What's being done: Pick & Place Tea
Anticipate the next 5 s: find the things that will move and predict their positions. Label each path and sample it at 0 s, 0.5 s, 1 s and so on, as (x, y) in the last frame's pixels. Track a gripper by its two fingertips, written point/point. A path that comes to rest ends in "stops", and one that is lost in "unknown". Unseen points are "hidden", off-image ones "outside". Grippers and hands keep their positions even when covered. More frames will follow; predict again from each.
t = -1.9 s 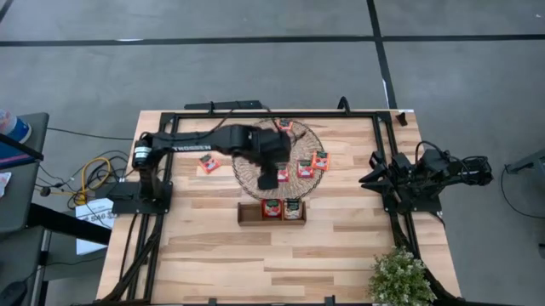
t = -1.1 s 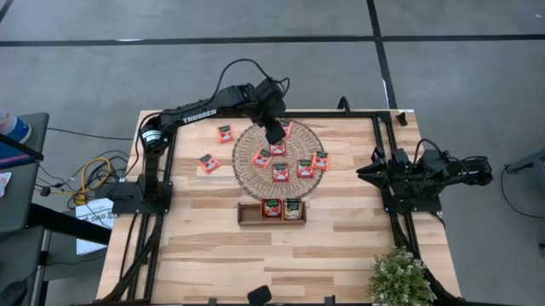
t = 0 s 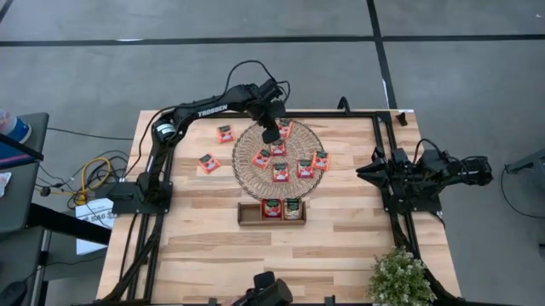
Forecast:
robot's left gripper: (277, 125)/(279, 134) (276, 130)/(280, 138) (274, 134)/(277, 144) (274, 136)/(276, 145) (275, 139)/(277, 146) (276, 140)/(276, 144) (276, 141)/(276, 143) (274, 136)/(274, 138) (274, 138)/(275, 141) (274, 138)/(275, 147) (279, 137)/(281, 145)

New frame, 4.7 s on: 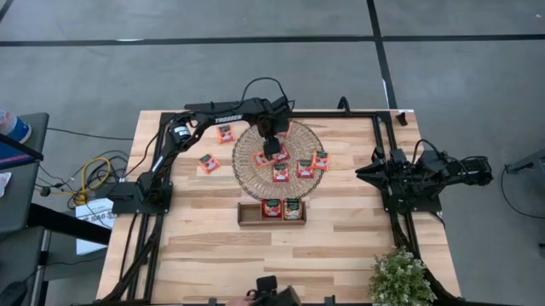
robot's left gripper: (274, 136)/(275, 145) (278, 138)/(280, 146) (275, 139)/(277, 148) (274, 142)/(275, 146) (271, 139)/(272, 142) (271, 141)/(271, 141) (270, 145)/(270, 145) (273, 139)/(273, 139) (273, 136)/(273, 136) (270, 139)/(270, 139) (270, 173)/(270, 173)

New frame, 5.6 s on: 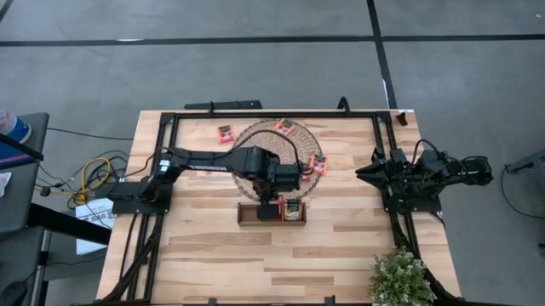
robot's left gripper: (271, 196)/(271, 196) (272, 201)/(272, 201) (270, 204)/(270, 204) (273, 205)/(273, 205) (274, 207)/(274, 207) (274, 203)/(274, 203) (272, 197)/(273, 203) (274, 166)/(275, 172) (285, 152)/(287, 157) (284, 148)/(286, 156) (282, 147)/(285, 158)

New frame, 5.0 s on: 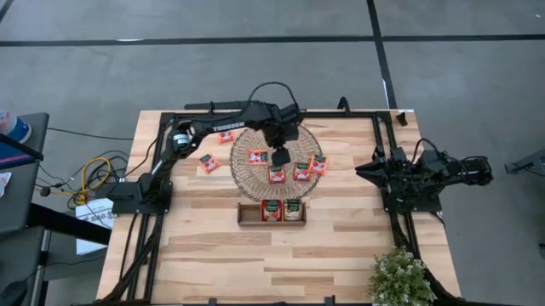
robot's left gripper: (282, 147)/(285, 158) (275, 153)/(277, 163) (274, 156)/(276, 166) (273, 155)/(276, 166) (273, 155)/(276, 166) (274, 158)/(276, 169) (274, 158)/(276, 169) (274, 161)/(274, 166) (274, 163)/(274, 163) (275, 161)/(275, 161) (275, 153)/(275, 153)

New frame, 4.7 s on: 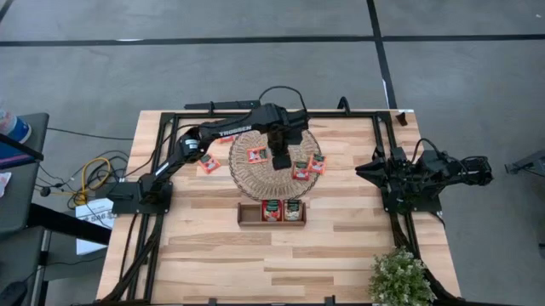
robot's left gripper: (280, 155)/(280, 155) (275, 159)/(275, 159) (274, 181)/(274, 181) (268, 197)/(268, 197) stops

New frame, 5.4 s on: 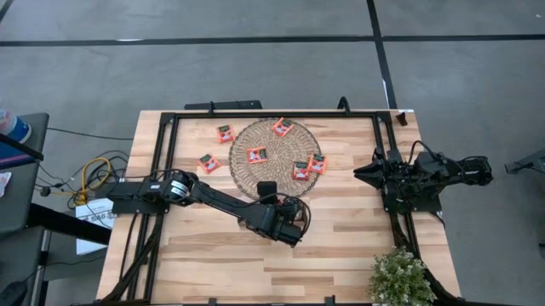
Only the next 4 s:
robot's left gripper: (271, 197)/(271, 202) (275, 191)/(276, 197) (250, 153)/(253, 158) (224, 153)/(229, 157) (216, 153)/(220, 157) (217, 156)/(221, 159) (221, 159)/(224, 163) stops
robot's right gripper: (354, 175)/(353, 172) (354, 175)/(353, 172) (355, 174)/(354, 171) (341, 170)/(342, 167) (311, 155)/(312, 151) (300, 160)/(303, 149) (298, 167)/(301, 157) stops

